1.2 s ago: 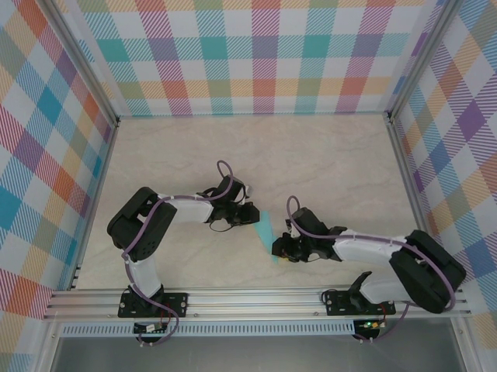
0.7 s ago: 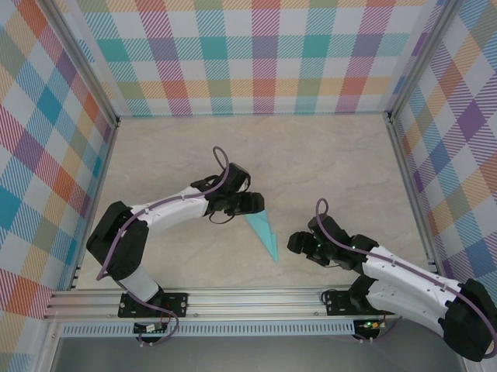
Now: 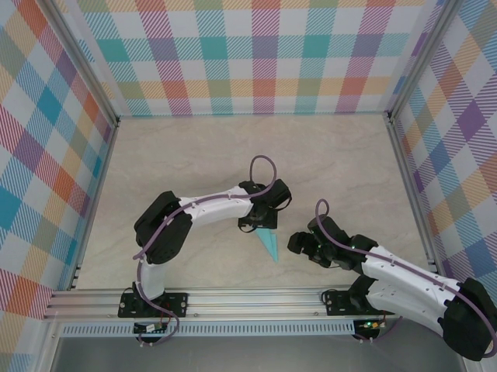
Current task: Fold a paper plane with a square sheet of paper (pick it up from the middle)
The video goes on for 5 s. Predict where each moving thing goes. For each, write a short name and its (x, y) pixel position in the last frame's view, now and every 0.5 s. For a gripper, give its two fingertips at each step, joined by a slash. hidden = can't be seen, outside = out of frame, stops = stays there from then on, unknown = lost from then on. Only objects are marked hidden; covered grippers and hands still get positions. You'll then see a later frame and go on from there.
teal folded paper plane: (263, 230) (263, 230) (263, 230) (263, 230) (262, 231) (260, 232) (260, 232) (259, 231) (258, 230) (262, 221) (264, 219)
robot's left gripper: (249, 222)/(268, 223) (241, 227)/(252, 227) (240, 228)/(251, 228) (249, 218)/(267, 216) (241, 230)/(245, 229) (242, 229)/(245, 229) (242, 229)/(245, 229) (242, 228)/(245, 228) (239, 228)/(242, 227) (221, 221)/(228, 219) (208, 223)/(215, 220)
robot's right gripper: (291, 245)/(309, 253) (283, 244)/(300, 250) (268, 237)/(284, 242) (279, 235)/(296, 242) (266, 236)/(283, 241) (259, 233)/(275, 237) (254, 235)/(267, 237) (254, 241)/(263, 241) (257, 241)/(259, 241) (262, 223)/(264, 223) (260, 226)/(266, 226)

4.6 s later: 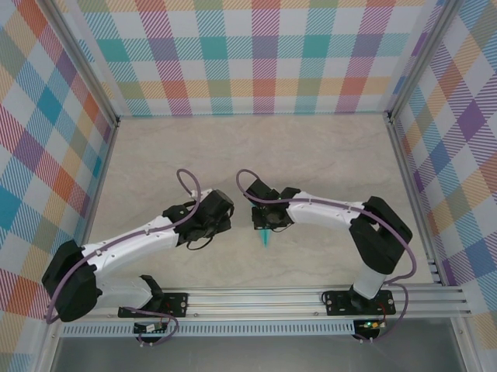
robot's left gripper: (217, 221)/(224, 219) (207, 223)/(214, 220) (207, 224)/(214, 221) (204, 224)/(211, 221) (202, 222)/(209, 219) (197, 222)/(206, 218) (164, 212)/(192, 203) (135, 210)/(162, 197) (137, 199)/(165, 189) (149, 188)/(176, 183) (151, 188)/(177, 183)
robot's right gripper: (261, 222)/(263, 222) (260, 227)/(266, 226) (259, 227)/(266, 226) (258, 227)/(267, 227) (257, 221)/(272, 220) (272, 195)/(296, 196) (326, 183)/(356, 187) (330, 185)/(358, 186) (325, 180)/(352, 179) stops

